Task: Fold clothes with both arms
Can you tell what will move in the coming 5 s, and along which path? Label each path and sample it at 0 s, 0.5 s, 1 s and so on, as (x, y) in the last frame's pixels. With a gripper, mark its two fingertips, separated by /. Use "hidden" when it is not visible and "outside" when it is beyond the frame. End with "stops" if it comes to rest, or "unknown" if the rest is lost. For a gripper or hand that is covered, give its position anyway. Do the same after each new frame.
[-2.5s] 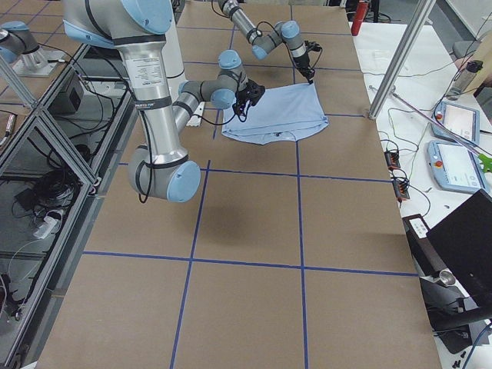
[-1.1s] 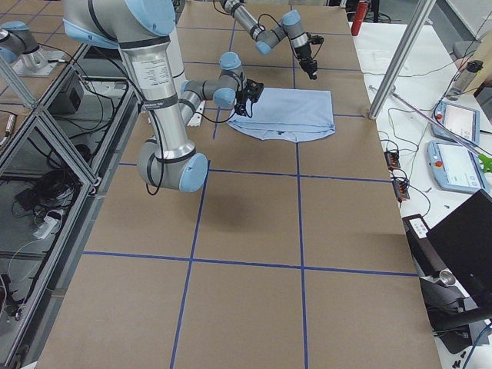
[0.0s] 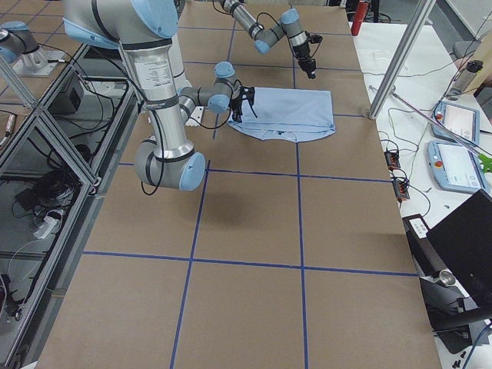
robot's left gripper: (311, 79)/(314, 79) (311, 79)/(314, 79) (311, 79)/(314, 79) (311, 79)/(314, 79) (310, 79)/(313, 79) (310, 79)/(313, 79) (307, 71)/(310, 70) (304, 66)/(307, 66) stops
robot's right gripper: (241, 115)/(240, 122) (241, 117)/(241, 121) (240, 119)/(240, 119) (239, 121)/(239, 121) (232, 124)/(231, 124) (232, 118)/(230, 128) (235, 117)/(230, 127) (239, 115)/(231, 126) (240, 119)/(232, 129) (239, 121)/(232, 131) (237, 124)/(233, 129)

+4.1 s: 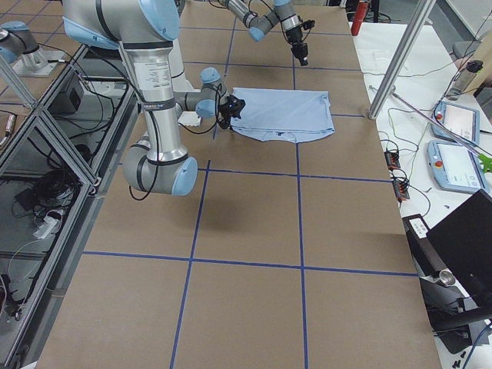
robot's left gripper: (304, 66)/(307, 66) (304, 66)/(307, 66) (304, 66)/(307, 66) (303, 65)/(306, 65) (278, 67)/(281, 67) (246, 82)/(250, 82) (232, 89)/(237, 90) (228, 91)/(232, 92) (227, 92)/(230, 93) (228, 93)/(228, 93) (228, 88)/(228, 88)
robot's right gripper: (240, 119)/(232, 129) (239, 121)/(232, 131) (236, 125)/(233, 129) (234, 124)/(234, 124) stops

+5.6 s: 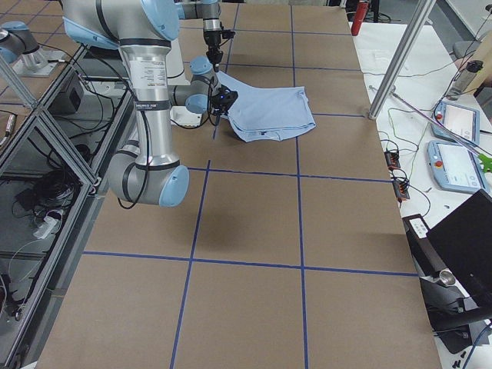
light blue shirt: (268, 110) (275, 110) (282, 111) (286, 111) stops
robot's left gripper: (217, 73)/(217, 73) (239, 65)/(239, 65) (274, 67)/(274, 67) (290, 76)/(290, 76) (313, 80)/(315, 81) (312, 70)/(318, 73) (312, 50)/(316, 53) (311, 45)/(314, 47) (311, 45)/(314, 47) (309, 45)/(313, 47) (308, 41)/(309, 44)
robot's right gripper: (227, 115)/(227, 115) (248, 104)/(248, 105) (282, 105)/(281, 106) (296, 114)/(295, 114) (319, 127)/(315, 134) (334, 123)/(327, 138) (319, 121)/(315, 128) (300, 117)/(300, 117) (305, 122)/(305, 122) (330, 128)/(330, 128) (338, 151)/(338, 151)

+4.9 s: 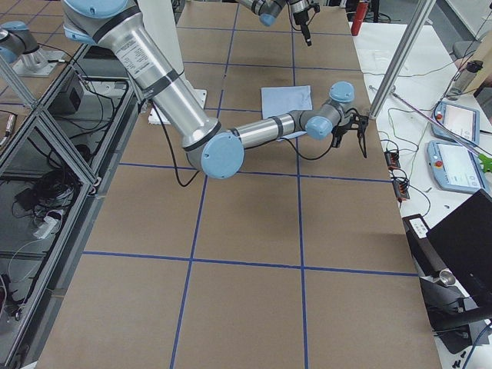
robot's left gripper: (308, 43)/(310, 46) (311, 17)/(310, 23) outside outside outside outside/(272, 0) outside outside outside stops
robot's right gripper: (337, 145)/(337, 145) (337, 176)/(337, 176) (300, 206)/(301, 210) (278, 209)/(278, 235) (276, 212)/(276, 237) stops

